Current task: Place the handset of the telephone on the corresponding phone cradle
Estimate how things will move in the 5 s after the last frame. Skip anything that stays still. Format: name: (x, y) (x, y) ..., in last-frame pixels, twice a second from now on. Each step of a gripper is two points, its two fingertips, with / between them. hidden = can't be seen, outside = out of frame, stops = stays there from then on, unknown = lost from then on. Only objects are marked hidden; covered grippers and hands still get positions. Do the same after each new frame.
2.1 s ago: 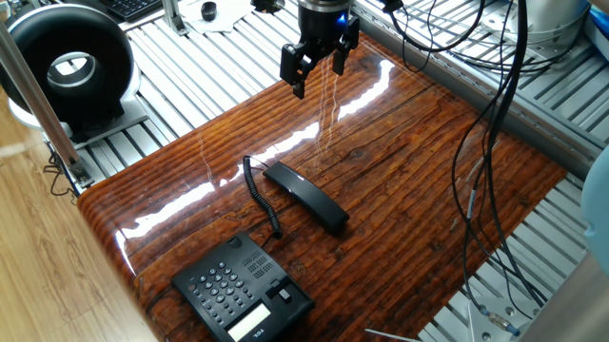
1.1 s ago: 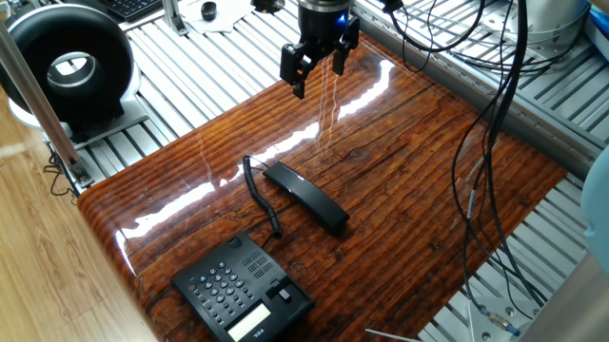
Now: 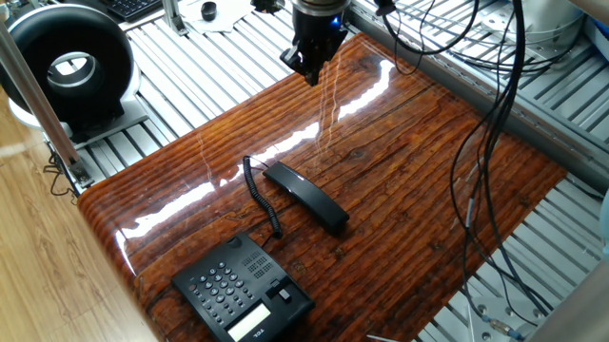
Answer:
gripper: (309, 82)/(309, 82) (305, 78)/(306, 78) (306, 76)/(306, 76) (302, 87)/(302, 87) (296, 94)/(297, 94) (296, 96)/(296, 96) (303, 98)/(303, 98) (304, 105)/(304, 105) (305, 115)/(313, 110) (274, 141)/(293, 128) (276, 175)/(295, 160)

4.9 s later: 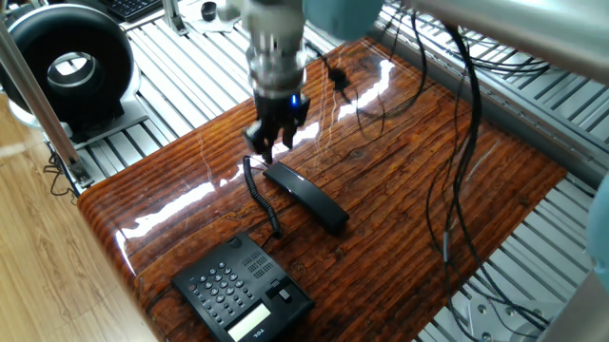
black telephone handset: (306, 196) (306, 196) (306, 196) (306, 196) (306, 196) (307, 196) (309, 196) (312, 196) (314, 196) (305, 186) (284, 180)
gripper: (267, 160)/(287, 147) (281, 184)/(305, 164) (287, 190)/(310, 170) (291, 192)/(313, 175) (293, 197)/(317, 182) (295, 199)/(318, 185) (298, 203)/(319, 190) (302, 203)/(321, 192) (308, 200)/(319, 193) (303, 192)/(312, 187) (282, 185)/(291, 180)

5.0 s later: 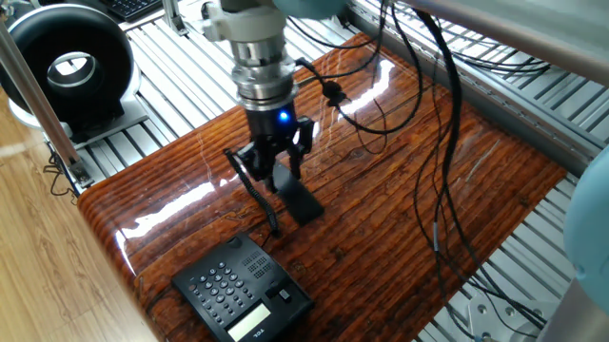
black telephone handset: (284, 180) (275, 200) (274, 208) (272, 218) (258, 246) (245, 252) (241, 249) (253, 262) (265, 274) (266, 270) (266, 267)
gripper: (280, 186)/(289, 181) (266, 210)/(276, 204) (271, 214)/(278, 210) (276, 211)/(284, 206) (257, 246)/(263, 242) (242, 260)/(251, 255) (236, 254)/(247, 248) (243, 258)/(253, 251) (262, 277)/(272, 269) (267, 275)/(278, 267) (265, 272)/(275, 265)

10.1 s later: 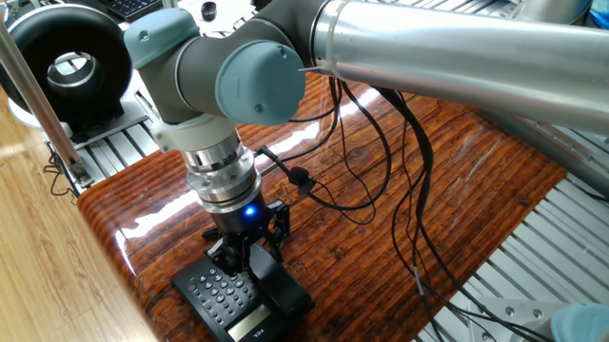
gripper: (260, 274)/(273, 264) (248, 280)/(283, 253) (247, 279)/(283, 250) (245, 267)/(281, 240) (228, 270)/(264, 248) (211, 287)/(249, 267) (203, 289)/(241, 270) (202, 285)/(239, 266) (200, 282)/(236, 264) (199, 281)/(235, 262) (201, 278)/(236, 258)

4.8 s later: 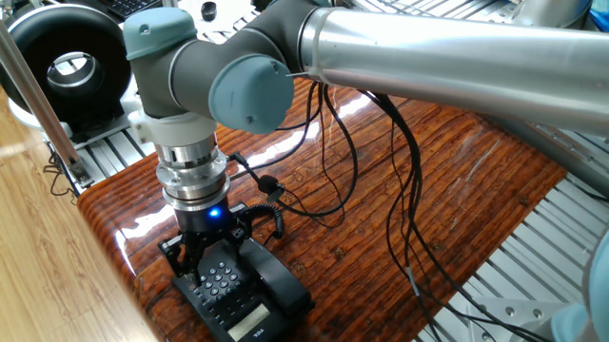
gripper: (201, 279)/(237, 259) (196, 279)/(232, 259) (192, 279)/(228, 260) (208, 271)/(224, 262) (243, 235)/(244, 235) (275, 207)/(276, 206) (298, 190)/(298, 189) (316, 175)/(316, 175) (321, 162)/(321, 162) (326, 160)/(326, 159) (315, 183)/(315, 183)

